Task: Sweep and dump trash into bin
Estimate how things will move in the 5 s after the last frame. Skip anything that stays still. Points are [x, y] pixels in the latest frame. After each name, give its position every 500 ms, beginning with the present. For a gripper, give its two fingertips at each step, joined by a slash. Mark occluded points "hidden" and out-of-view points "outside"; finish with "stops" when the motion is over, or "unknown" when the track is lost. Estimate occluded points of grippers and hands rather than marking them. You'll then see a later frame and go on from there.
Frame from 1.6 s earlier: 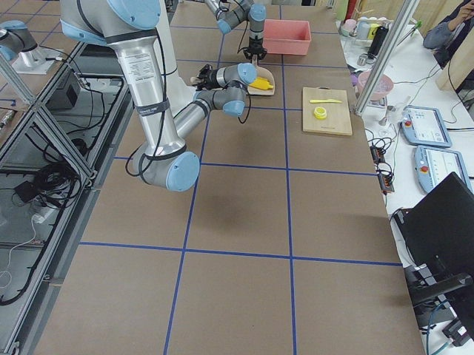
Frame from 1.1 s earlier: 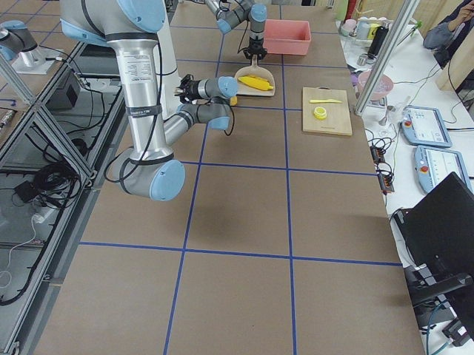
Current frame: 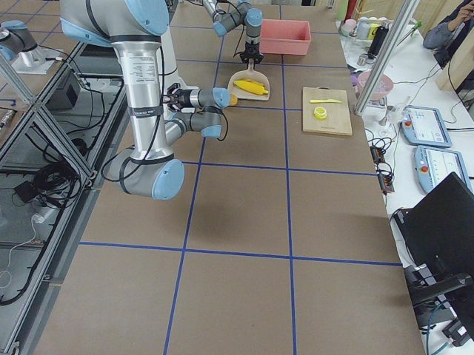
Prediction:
beige hand brush with black bristles: [189, 101] [190, 101] [192, 102] [193, 103] [195, 103] [197, 103] [200, 102] [204, 101] [209, 102] [214, 101] [220, 100]
robot's right gripper: [161, 96]/[162, 102] [162, 98]/[162, 103] [164, 97]/[165, 103] [165, 97]/[166, 103] [167, 98]/[167, 104] [170, 98]/[170, 103] [174, 97]/[174, 102] [178, 96]/[178, 101] [184, 96]/[184, 102] [188, 96]/[188, 101] [193, 93]/[193, 99]

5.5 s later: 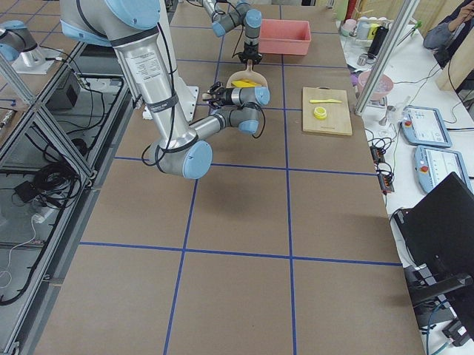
beige hand brush with black bristles: [226, 98] [228, 100] [230, 101] [233, 103] [227, 106] [226, 107] [231, 104] [236, 102] [240, 100] [241, 97] [244, 93]
robot's right gripper: [204, 94]/[203, 100] [216, 97]/[215, 103] [217, 92]/[216, 98] [204, 94]/[203, 100] [196, 99]/[196, 104] [200, 101]/[199, 105] [207, 97]/[207, 102] [214, 96]/[213, 101] [218, 95]/[217, 99] [220, 92]/[220, 97] [222, 88]/[222, 93]

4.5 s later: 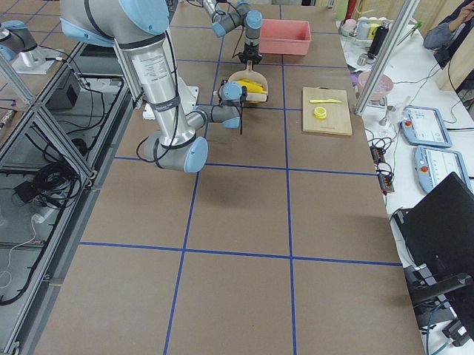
beige hand brush with black bristles: [241, 97] [244, 93] [247, 90] [253, 90] [259, 91] [263, 96] [268, 101] [271, 105] [267, 104] [264, 102] [257, 98]
robot's right gripper: [220, 92]/[220, 96] [223, 88]/[222, 93] [226, 85]/[225, 90] [227, 82]/[226, 87] [234, 87]/[234, 92] [241, 102]/[242, 107] [245, 111]/[246, 116] [249, 110]/[251, 115] [245, 108]/[247, 113] [239, 108]/[240, 113] [232, 105]/[234, 110]

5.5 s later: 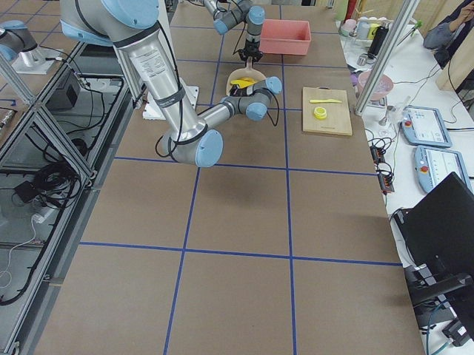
beige dustpan: [247, 81] [250, 81] [253, 81] [255, 81] [256, 80] [257, 79] [259, 77] [261, 74] [268, 69] [278, 57] [290, 41]
beige hand brush with black bristles: [248, 93] [245, 90] [242, 87] [243, 86] [248, 85] [253, 85] [263, 86] [277, 90] [285, 108] [282, 141] [272, 181]
yellow toy corn cob: [247, 84] [251, 85] [255, 85] [257, 85] [259, 84] [260, 83] hidden hidden [276, 67] [283, 58] [295, 40]
orange-yellow toy potato: hidden hidden [257, 90] [256, 89] [253, 87] [251, 85] [249, 80] [248, 73] [251, 67] [261, 56] [274, 41]
tan toy ginger root: [247, 79] hidden hidden hidden hidden hidden hidden hidden [270, 61] hidden hidden
robot's left gripper: [250, 67]/[245, 67] [252, 68]/[246, 67] [254, 67]/[249, 66] [256, 66]/[251, 66] [257, 66]/[252, 66] [259, 67]/[253, 66] [260, 66]/[255, 66] [261, 66]/[255, 66] [263, 65]/[257, 65] [274, 54]/[268, 55] [283, 39]/[277, 40]
robot's right gripper: [226, 99]/[227, 104] [220, 96]/[221, 101] [215, 91]/[216, 96] [215, 83]/[215, 88] [218, 78]/[218, 83] [227, 72]/[226, 77] [238, 71]/[237, 76] [252, 76]/[252, 82] [258, 99]/[257, 105] [253, 137]/[253, 143] [242, 175]/[243, 180]

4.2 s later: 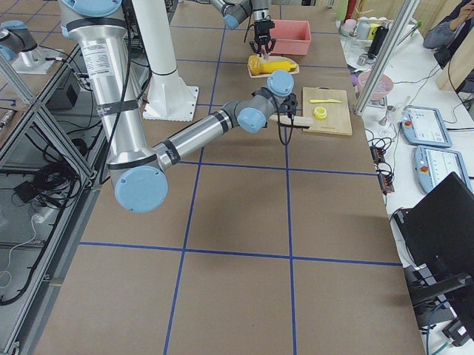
beige dustpan: [272, 65] [284, 49] [296, 33] [301, 19] [290, 10] [281, 6] [276, 7] [271, 8] [268, 9] stops
beige hand brush with black bristles: [287, 121] [277, 161] [267, 200] [261, 229] [269, 227] [272, 224] [267, 219] [262, 214] [259, 210] stops
yellow toy corn cob: [276, 67] [289, 49] [301, 32] [307, 17] [293, 9] [283, 5] [279, 5] [275, 6] [271, 7] [270, 10] [269, 11]
orange-yellow toy potato: [254, 64] [267, 49] [280, 34] [287, 20] [276, 11] [268, 6] [265, 8] [261, 9] [259, 10] stops
robot's left gripper: [267, 61]/[261, 62] [279, 47]/[274, 48] [285, 31]/[280, 33] [285, 19]/[281, 21] [272, 10]/[268, 12] [260, 5]/[257, 8] [254, 3]/[251, 5] [250, 3]/[247, 5] [247, 4]/[245, 6] stops
robot's right gripper: [258, 116]/[258, 122] [248, 154]/[249, 160] [235, 196]/[236, 202] [224, 231]/[223, 238] [235, 232]/[234, 239] [242, 213]/[241, 220] [240, 204]/[239, 209] [238, 202]/[237, 209] [238, 195]/[235, 214] [240, 193]/[238, 214] [261, 195]/[263, 216]

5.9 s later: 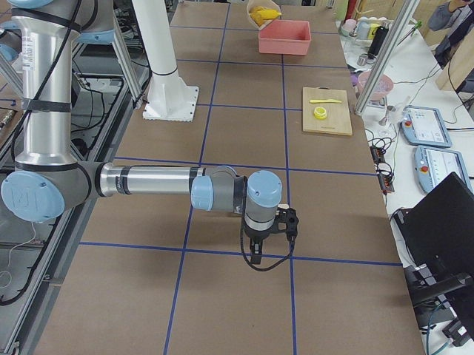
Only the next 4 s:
beige dustpan: [264, 13] [264, 13] [265, 13] [266, 12] [266, 11] [266, 9] [265, 8] [266, 7] [275, 3]
yellow toy corn cob: [268, 14] [269, 15] [271, 16] [280, 25] [289, 34] [295, 39] [293, 38] stops
orange-yellow toy potato: [256, 17] [257, 17] [259, 18] [260, 18] [261, 17] [261, 17] [265, 23] [279, 36] [280, 36]
tan toy ginger root: [260, 9] [260, 9] [262, 10] [269, 20] [276, 30] [280, 36] stops
robot's left gripper: outside/[241, 2] outside/[241, 2] outside/[244, 1] outside outside outside outside outside outside
robot's right gripper: [255, 232]/[255, 258] [255, 232]/[254, 259] [253, 235]/[252, 262] [253, 235]/[252, 262] [252, 234]/[251, 261] [252, 234]/[251, 261] [252, 234]/[250, 261] [249, 238]/[247, 265] [248, 242]/[245, 269]

